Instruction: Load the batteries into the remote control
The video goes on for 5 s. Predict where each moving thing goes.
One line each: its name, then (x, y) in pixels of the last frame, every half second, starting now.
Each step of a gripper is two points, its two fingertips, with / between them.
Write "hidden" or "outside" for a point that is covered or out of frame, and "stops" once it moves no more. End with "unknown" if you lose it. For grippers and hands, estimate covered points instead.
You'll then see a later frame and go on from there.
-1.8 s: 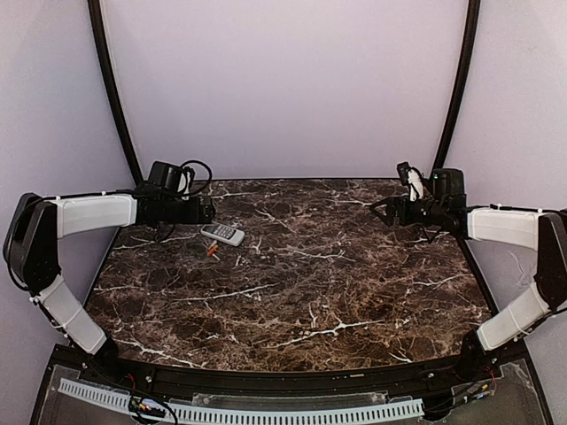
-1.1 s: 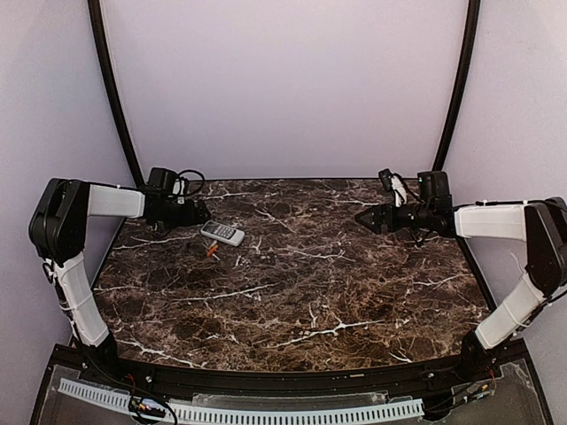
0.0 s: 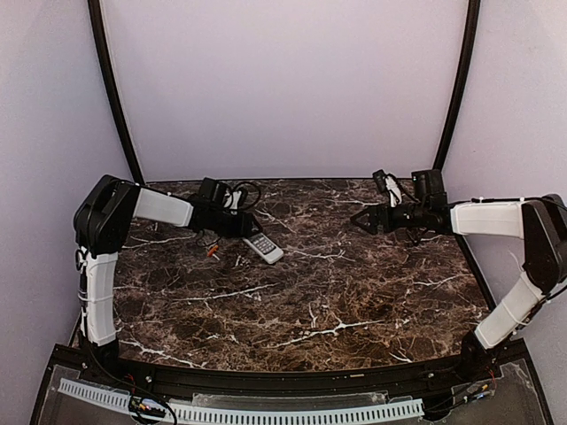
white remote control: (263, 247) (291, 264) (297, 267) (297, 267) (299, 244) (301, 215) (303, 185) (304, 173) (306, 171) (307, 173) (307, 182)
robot's left gripper: (249, 232)/(262, 231) (277, 251)/(289, 251) (229, 199)/(253, 196) (215, 210)/(244, 208) (210, 210)/(239, 209) (209, 207)/(237, 206) (240, 194)/(258, 199) (287, 198)/(292, 211) (306, 196)/(311, 209) (314, 189)/(318, 200) (316, 196)/(319, 204)
robot's right gripper: (351, 220)/(370, 214) (330, 235)/(352, 226) (297, 258)/(320, 240) (287, 277)/(309, 257) (290, 278)/(306, 263) (288, 269)/(301, 259) (301, 182)/(310, 179) (303, 177)/(302, 173) (308, 174)/(303, 169) (308, 178)/(302, 173) (311, 181)/(304, 175)

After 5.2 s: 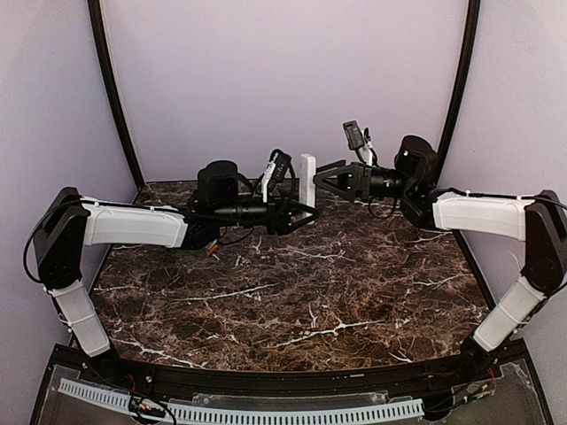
white remote control: (307, 189) (306, 190) (305, 192) (306, 194) (313, 199) (320, 201) (321, 208) (321, 214) (321, 221) (321, 228) (320, 242)
white battery cover: hidden hidden (298, 210) (298, 212) (303, 217) (307, 222) (305, 228) (304, 233) (302, 238) (301, 243) (298, 254)
robot's left gripper: (311, 205)/(318, 214) (296, 206)/(309, 216) (296, 210)/(310, 223) (296, 212)/(310, 224) (297, 210)/(317, 228) (283, 221)/(294, 225) (295, 235)/(305, 232) (306, 226)/(311, 224) (311, 219)/(312, 218) (311, 236)/(312, 236) (309, 247)/(309, 248)
robot's right gripper: (314, 179)/(311, 174) (310, 184)/(322, 184) (301, 195)/(312, 194) (303, 196)/(308, 196) (315, 196)/(318, 197) (322, 198)/(323, 198) (327, 212)/(328, 212) (323, 203)/(323, 204) (322, 206)/(322, 206) (330, 220)/(326, 220) (334, 241)/(330, 240)

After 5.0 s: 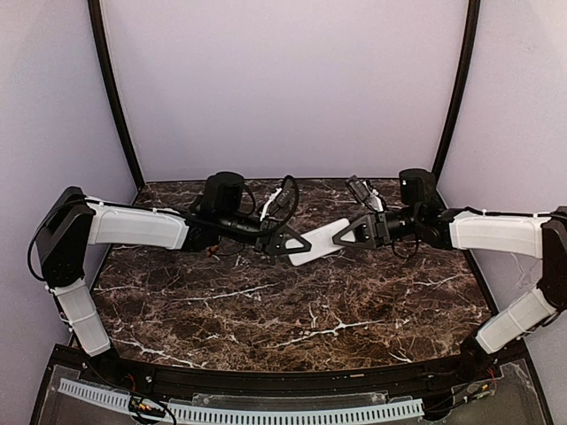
white battery cover: (298, 253) (295, 258) (294, 259) (294, 255) (295, 242) (295, 236) (294, 237) (294, 239) (293, 241) (293, 239) (288, 235)
robot's left gripper: (309, 247)/(309, 248) (307, 254)/(307, 255) (304, 252)/(307, 254) (281, 227)/(290, 230) (286, 232)/(296, 234) (296, 236)/(300, 236) (293, 234)/(300, 235) (292, 237)/(296, 238) stops
robot's right gripper: (334, 241)/(330, 240) (328, 248)/(326, 248) (325, 250)/(324, 250) (327, 247)/(327, 248) (326, 237)/(326, 238) (327, 236)/(327, 236) (327, 235)/(327, 236) (329, 237)/(329, 238) (329, 238)/(330, 239) stops

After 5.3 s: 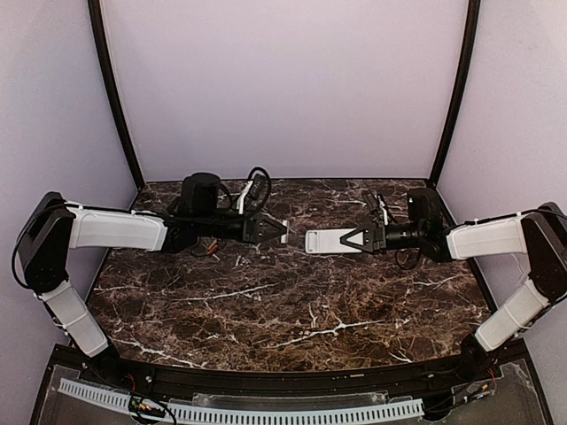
white remote control: (335, 241) (339, 243) (342, 246) (342, 248) (333, 253) (323, 265) (321, 269) (321, 254) (321, 236) (320, 218) (319, 213)
white battery cover: (285, 232) (287, 262) (285, 282) (295, 304) stops
robot's left gripper: (285, 231)/(286, 231) (285, 265)/(285, 265) (287, 281)/(288, 281) (280, 289)/(291, 294) (275, 254)/(286, 263) (288, 264)/(292, 273) (294, 275)/(295, 277) (298, 268)/(299, 270) (298, 249)/(299, 250) (299, 233)/(301, 234) (299, 232)/(301, 232)
robot's right gripper: (341, 240)/(343, 241) (349, 244)/(350, 244) (350, 245)/(351, 246) (350, 247)/(351, 248) (348, 250)/(348, 251) (331, 263)/(331, 262) (327, 267)/(327, 266) (334, 252)/(332, 249) (332, 235)/(331, 235) (317, 223)/(316, 224) (313, 215)/(313, 216)

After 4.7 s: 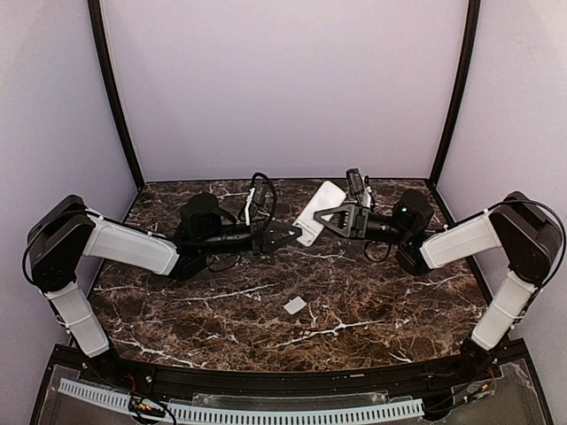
white remote control: (319, 213) (319, 213) (336, 219) (342, 233) (342, 235) stops
robot's left gripper: (299, 232)/(301, 232) (295, 232)/(301, 235) (233, 209)/(255, 212) (215, 227)/(227, 232) (211, 234)/(219, 238) (211, 238)/(218, 241) (212, 240)/(217, 242) (208, 248)/(214, 251) (208, 250)/(214, 253) (213, 255)/(216, 256) (231, 263)/(234, 264)
robot's right gripper: (315, 215)/(313, 217) (315, 214)/(315, 215) (335, 224)/(336, 224) (340, 237)/(341, 237) stops

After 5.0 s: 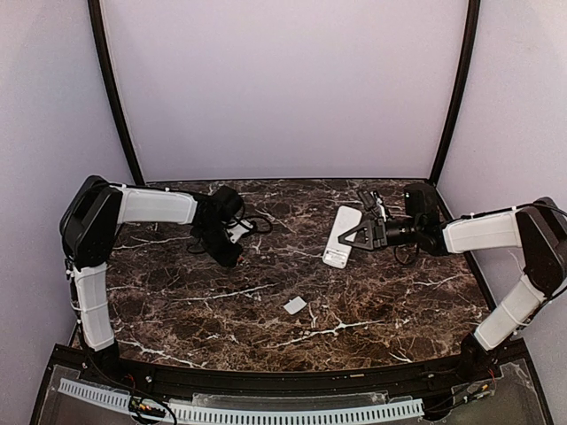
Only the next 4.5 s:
white remote control: (342, 237) (342, 254) (322, 269) (307, 277) hidden hidden hidden (304, 275) (309, 270) (308, 269)
orange battery: hidden (264, 253) (288, 271) hidden hidden hidden hidden (293, 298) (297, 290) (295, 288)
robot's left gripper: (233, 263)/(235, 265) (258, 256)/(260, 259) (285, 285)/(285, 290) (281, 298)/(281, 303) (280, 299)/(280, 304) (280, 298)/(279, 305) (281, 294)/(279, 310) (281, 256)/(284, 279) (255, 254)/(271, 266) (270, 271)/(281, 276)
robot's right gripper: (340, 240)/(340, 240) (340, 257)/(340, 258) (317, 276)/(317, 278) (297, 283)/(297, 285) (292, 283)/(293, 285) (291, 283)/(291, 285) (290, 283)/(291, 285) (299, 277)/(300, 279) (304, 271)/(305, 273) (304, 269)/(305, 271)

